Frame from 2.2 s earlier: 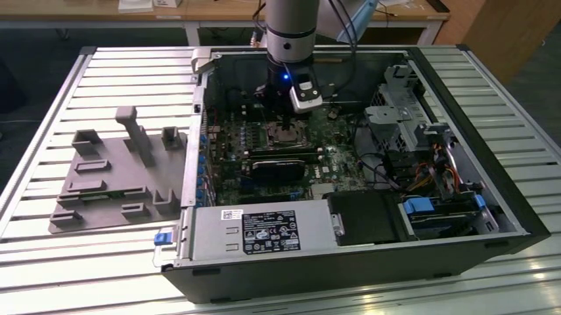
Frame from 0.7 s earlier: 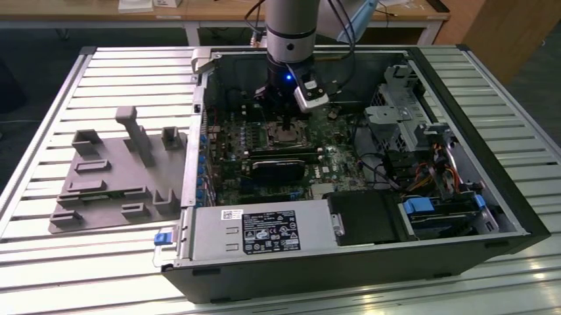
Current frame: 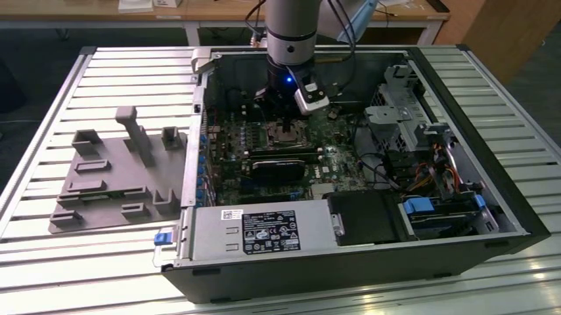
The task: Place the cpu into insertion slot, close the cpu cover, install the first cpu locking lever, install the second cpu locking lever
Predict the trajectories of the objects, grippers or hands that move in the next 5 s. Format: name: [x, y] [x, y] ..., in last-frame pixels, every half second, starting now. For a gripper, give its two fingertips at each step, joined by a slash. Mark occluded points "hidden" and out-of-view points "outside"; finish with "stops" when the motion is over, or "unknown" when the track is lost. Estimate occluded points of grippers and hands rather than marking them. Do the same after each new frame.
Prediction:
gripper: [287, 132]/[287, 132] [287, 134]/[287, 134] [287, 135]/[286, 135] [284, 136]/[284, 136] [280, 137]/[280, 137] [277, 137]/[276, 137] [274, 138]/[274, 138] stops

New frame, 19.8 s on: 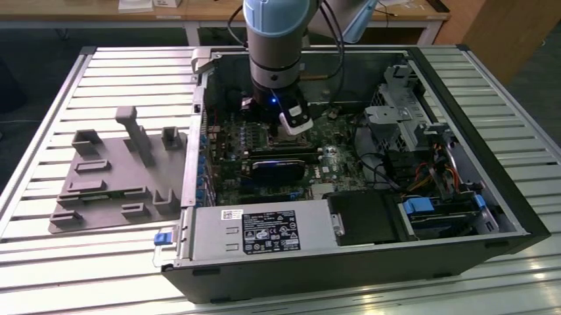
gripper: [274, 134]/[274, 134] [276, 133]/[276, 133] [279, 133]/[279, 133] [280, 133]/[280, 133] [283, 133]/[283, 133] [286, 132]/[285, 132] [286, 131]/[286, 131] [285, 132]/[285, 132] [280, 132]/[280, 132] stops

